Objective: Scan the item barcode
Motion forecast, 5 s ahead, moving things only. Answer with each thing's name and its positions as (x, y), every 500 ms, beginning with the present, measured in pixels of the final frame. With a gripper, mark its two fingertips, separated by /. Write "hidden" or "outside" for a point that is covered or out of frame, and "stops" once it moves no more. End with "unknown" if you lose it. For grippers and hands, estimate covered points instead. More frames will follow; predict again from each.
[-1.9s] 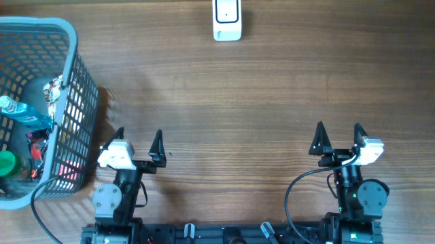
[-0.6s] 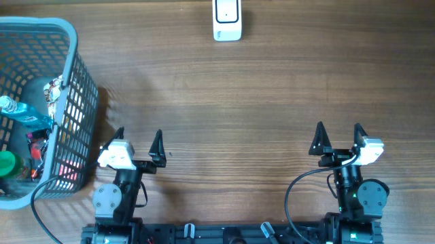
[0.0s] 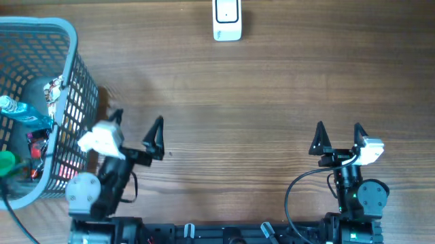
blue mouthwash bottle: (26, 115) (26, 115) (26, 115) (26, 115) (26, 115) (26, 115) (26, 115) (26, 115) (24, 113) (11, 73) (133, 22)
robot's left gripper: (123, 112)/(159, 118) (92, 47)/(136, 49) outside/(19, 12) outside (12, 126)/(24, 93) (15, 120)/(23, 98) (16, 120)/(22, 104) (11, 111)/(13, 105) (6, 110)/(8, 103) outside (104, 27)/(108, 20)

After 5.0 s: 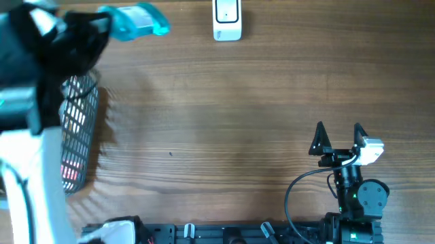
blue mouthwash bottle: (133, 22) (189, 56) (173, 75) stops
robot's left gripper: (104, 27)/(108, 20) (187, 47)/(193, 43) (162, 66)/(168, 62) (166, 70)/(172, 66) (162, 74)/(177, 65) (155, 77)/(184, 60) (38, 60)/(69, 18) outside/(7, 109) outside/(17, 144) outside outside/(5, 150)

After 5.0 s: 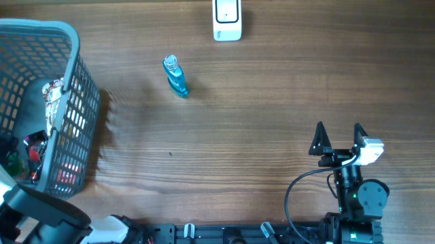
black and red snack packet: (37, 155) (37, 155) (36, 154) (39, 147) stops
robot's left gripper: outside/(5, 150) outside/(14, 143) (0, 177)/(22, 146) (11, 171)/(30, 147) (25, 151)/(51, 126) (19, 154)/(34, 123) (6, 149)/(19, 117) (10, 148)/(22, 117) (15, 143)/(23, 124) (11, 141)/(18, 121) outside

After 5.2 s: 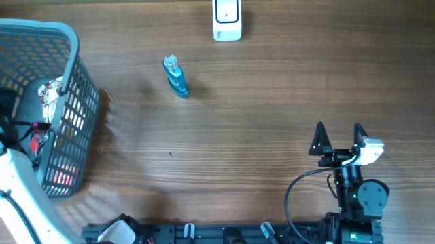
green-lidded jar: hidden (57, 60) (159, 53) (215, 84) (213, 98) stops
robot's left gripper: outside (32, 67)/(41, 46) (160, 45)/(180, 37) (198, 88)/(218, 84) (202, 99)/(231, 97) outside/(35, 26) (12, 133)/(39, 104) outside/(39, 131) (25, 154)/(43, 154) (31, 153)/(31, 153) (23, 140)/(23, 140)

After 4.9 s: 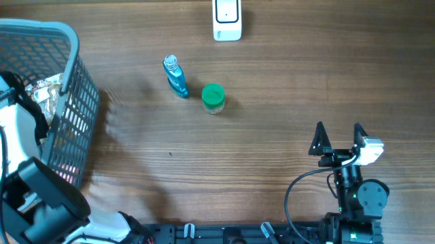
white and brown pouch: (55, 109) (55, 109) (55, 110) (54, 110) (54, 110) (54, 110) (54, 110) (54, 110) (48, 106) (21, 92) (31, 98)
robot's left gripper: (23, 143)/(23, 143) outside (95, 105)/(95, 105) (144, 114)/(144, 114) (118, 129)/(151, 125) (5, 73)/(52, 45) (32, 107)/(59, 84) (51, 129)/(81, 113) (64, 126)/(64, 126) (4, 86)/(4, 86) (24, 58)/(25, 58)

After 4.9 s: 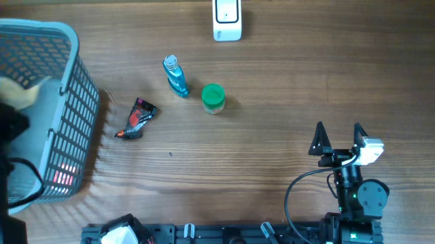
white and brown pouch: (10, 95) (117, 110) (204, 123) (214, 130) (215, 139) stops
small red pack: (64, 176) (64, 176) (64, 176) (64, 176) (64, 176) (64, 176) (64, 176) (64, 176) (64, 176) (66, 175) (39, 151)
robot's left gripper: outside (188, 94)/(188, 94) (197, 137)/(198, 137) (230, 146)/(230, 146) (197, 123)/(223, 145) (188, 111)/(221, 129) (3, 145)/(16, 104) (36, 183)/(49, 149) (49, 195)/(62, 162) (58, 194)/(70, 162) (57, 181)/(64, 162)

